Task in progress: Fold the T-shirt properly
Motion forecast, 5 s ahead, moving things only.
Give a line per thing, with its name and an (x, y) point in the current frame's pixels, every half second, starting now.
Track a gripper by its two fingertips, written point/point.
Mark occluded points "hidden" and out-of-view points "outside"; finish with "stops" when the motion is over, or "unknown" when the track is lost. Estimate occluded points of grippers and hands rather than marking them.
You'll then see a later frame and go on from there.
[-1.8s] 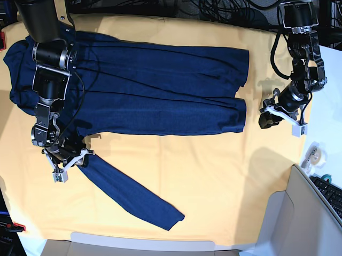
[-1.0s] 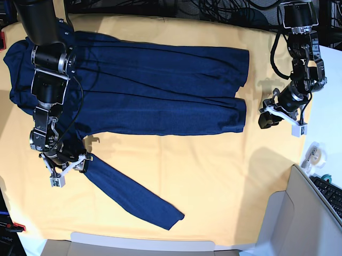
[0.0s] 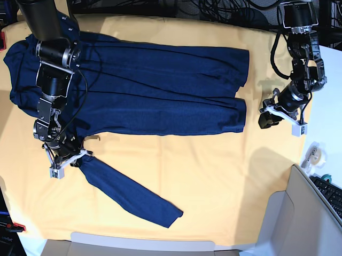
navy long-sleeve T-shirt: (127, 99) (127, 97) (129, 94) (130, 93) (130, 93) (130, 93) (130, 93) (130, 93) (131, 92) (131, 89) (131, 86)
robot's left gripper: (264, 123)/(257, 125) (261, 122)/(254, 124) (259, 119)/(252, 121) stops
robot's right gripper: (85, 157)/(83, 157) (79, 139)/(78, 140) (90, 106)/(88, 106) (116, 85)/(115, 85) (117, 98)/(105, 103) (123, 138)/(111, 143) (110, 150)/(100, 149) (117, 155)/(108, 152) (122, 152)/(121, 152) (153, 136)/(152, 137) (208, 93)/(207, 93)

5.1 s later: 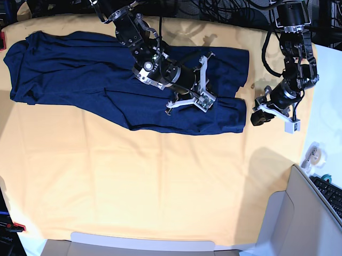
robot's right gripper: (209, 91)/(208, 91) (222, 64)/(212, 81) (208, 108)/(188, 122) (186, 107)/(172, 109) (189, 107)/(176, 109) (203, 100)/(190, 104) (201, 102)/(194, 104) (198, 111)/(197, 111) (205, 109)/(195, 110) (205, 109)/(194, 107) (199, 111)/(199, 111)

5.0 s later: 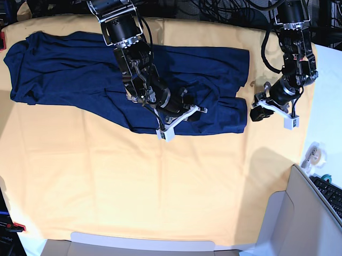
robot's left gripper: (256, 116)/(249, 118) (256, 113)/(249, 115) (256, 114)/(250, 116) (261, 116)/(255, 118) (269, 100)/(262, 103) (251, 90)/(244, 92) (250, 92)/(244, 94) (247, 88)/(242, 91) (229, 91)/(223, 93) (223, 88)/(217, 90) (218, 87)/(217, 86)
robot's right gripper: (199, 111)/(199, 111) (238, 98)/(238, 98) (241, 86)/(239, 87) (251, 97)/(240, 103) (183, 145)/(171, 146) (123, 128)/(112, 126) (96, 117)/(86, 113) (96, 115)/(86, 112) (96, 115)/(86, 112) (96, 115)/(86, 112) (74, 119)/(65, 114)

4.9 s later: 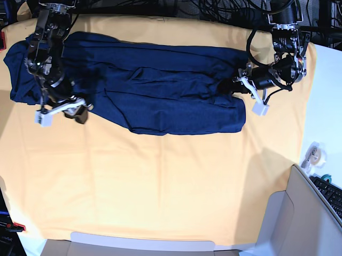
navy long-sleeve T-shirt: (130, 85) (123, 84) (114, 83) (109, 82) (108, 82) (106, 81) (104, 80) (101, 79) (99, 78) stops
robot's left gripper: (218, 86)/(217, 85) (173, 82)/(172, 81) (119, 81)/(118, 79) (117, 82)/(115, 81) (137, 95)/(130, 87) (213, 97)/(206, 95) (204, 95)/(197, 93) (169, 101)/(169, 101) (112, 96)/(112, 96) (90, 110)/(89, 110) (93, 123)/(92, 123)
robot's right gripper: (88, 116)/(79, 112) (37, 108)/(30, 101) (29, 91)/(23, 84) (30, 90)/(23, 83) (30, 90)/(23, 83) (32, 90)/(26, 83) (33, 89)/(26, 82) (35, 87)/(29, 80) (38, 83)/(32, 76) (40, 82)/(34, 75) (43, 81)/(37, 73)

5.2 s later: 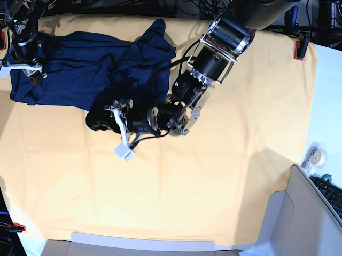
navy long-sleeve T-shirt: (98, 78) (98, 78) (98, 78) (98, 78) (99, 78) (101, 78) (103, 78) (111, 79) (120, 81) (129, 83) (130, 84)
robot's left gripper: (95, 124)/(90, 120) (121, 109)/(115, 100) (181, 86)/(173, 79) (180, 81)/(172, 74) (182, 81)/(175, 74) (182, 81)/(174, 74) (182, 81)/(175, 76) (182, 81)/(175, 76) (183, 82)/(175, 76) (201, 83)/(193, 78) (203, 79)/(195, 74)
robot's right gripper: (43, 81)/(37, 73) (42, 81)/(36, 74) (42, 84)/(36, 76) (16, 74)/(3, 66) (14, 69)/(3, 63) (39, 85)/(28, 81) (50, 72)/(38, 70) (62, 77)/(52, 75) (68, 74)/(67, 74) (143, 100)/(141, 101) (149, 96)/(145, 97)

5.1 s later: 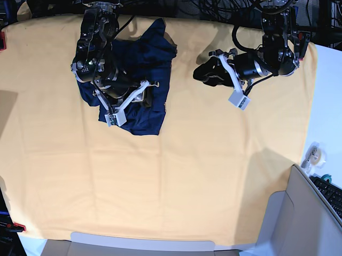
navy long-sleeve T-shirt: (129, 84) (130, 84) (129, 83) (128, 83) (127, 83) (127, 83) (127, 83) (131, 83) (137, 84) stops
robot's right gripper: (151, 97)/(141, 98) (162, 108)/(148, 111) (119, 112)/(106, 112) (100, 89)/(91, 86) (91, 86)/(83, 81) (77, 85)/(70, 80) (92, 91)/(85, 86) (99, 95)/(99, 95) (167, 75)/(167, 75) (172, 61)/(172, 62) (178, 88)/(168, 99)

